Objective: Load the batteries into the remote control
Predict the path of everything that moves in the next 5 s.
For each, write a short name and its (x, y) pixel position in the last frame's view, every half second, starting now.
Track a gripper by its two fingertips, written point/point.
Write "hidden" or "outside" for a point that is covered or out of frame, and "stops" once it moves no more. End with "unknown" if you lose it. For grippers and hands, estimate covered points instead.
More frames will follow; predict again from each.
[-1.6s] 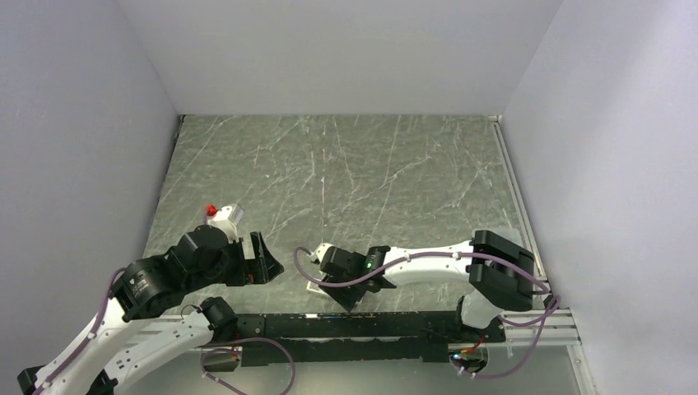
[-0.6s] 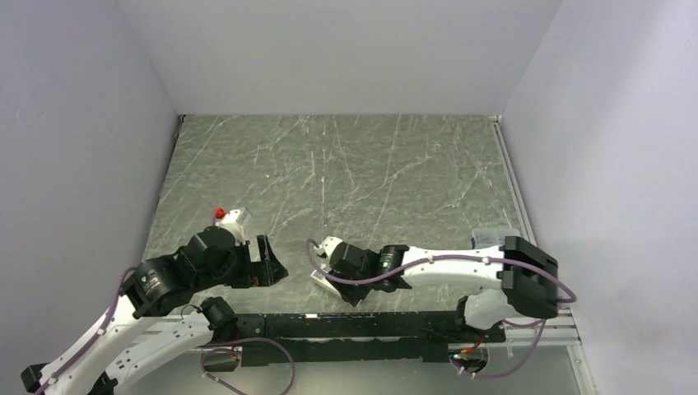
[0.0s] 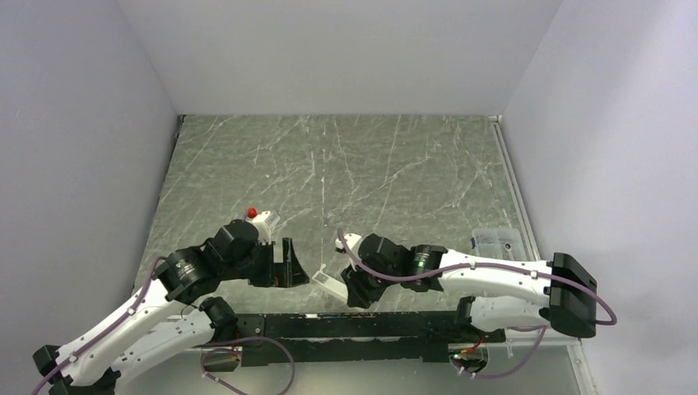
white remote control: (334, 288) (336, 296) (337, 303) (336, 306) (334, 306) (333, 305) (332, 300) (333, 294) (333, 290) stops
robot's left gripper: (282, 278)/(308, 279) (294, 283)/(317, 284) (307, 282)/(322, 287) (315, 287)/(322, 291) (316, 290)/(320, 294) (316, 291)/(319, 294) (314, 289)/(318, 290) (314, 285)/(319, 283) (317, 285)/(323, 281) stops
robot's right gripper: (349, 303)/(356, 294) (350, 307)/(355, 300) (348, 314)/(350, 306) (344, 313)/(344, 306) (340, 311)/(340, 305) (341, 311)/(340, 306) (342, 304)/(345, 294) (343, 296)/(350, 277) (345, 300)/(350, 279) (342, 304)/(346, 287) (344, 296)/(345, 292)

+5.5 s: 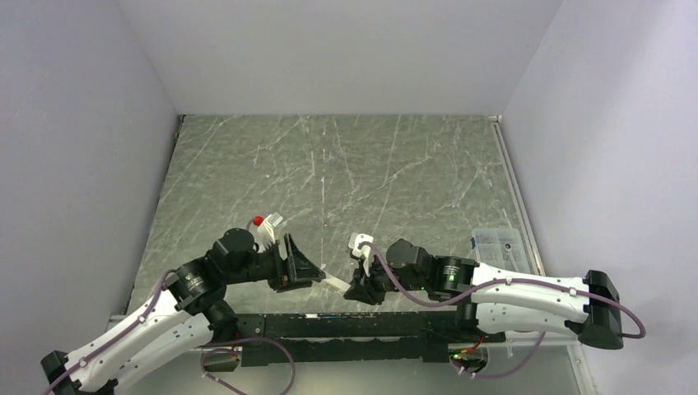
white remote control: (336, 284) (335, 263) (338, 261) (338, 262) (339, 254) (340, 252) (340, 251) (340, 251) (340, 251) (336, 251) (334, 250)
robot's left gripper: (312, 282)/(324, 274) (298, 278)/(316, 272) (299, 277)/(321, 271) (316, 256)/(341, 251) (322, 250)/(344, 246) (328, 247)/(345, 244) (331, 246)/(347, 243) (336, 245)/(348, 242) (336, 246)/(347, 243) (330, 247)/(342, 246) (328, 249)/(339, 249)
robot's right gripper: (345, 293)/(347, 289) (347, 279)/(349, 276) (345, 274)/(347, 274) (340, 269)/(342, 270) (340, 260)/(341, 261) (343, 259)/(344, 260) (342, 258)/(344, 259) (342, 257)/(344, 258) (342, 258)/(346, 259) (354, 256)/(364, 258) (365, 259)/(376, 261)

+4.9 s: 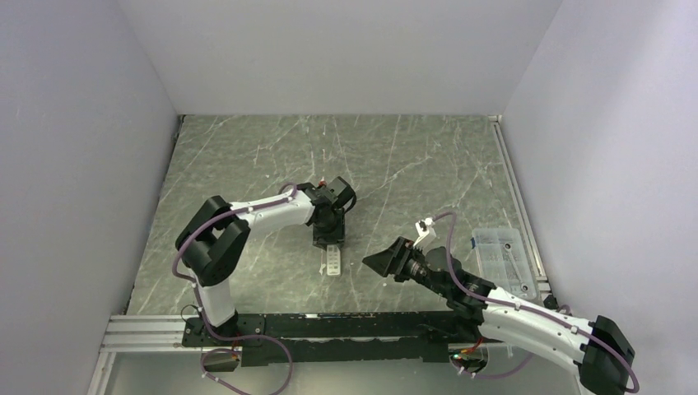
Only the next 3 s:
robot's left gripper: (328, 249)/(340, 248) (329, 248)/(340, 248) (322, 248)/(345, 248) (316, 232)/(347, 232) (296, 222)/(328, 225) (267, 226)/(298, 232) (256, 237)/(286, 244)
robot's right gripper: (364, 259)/(375, 261) (366, 261)/(378, 264) (369, 259)/(385, 262) (375, 247)/(398, 248) (389, 235)/(418, 233) (407, 233)/(436, 229) (407, 237)/(435, 230)

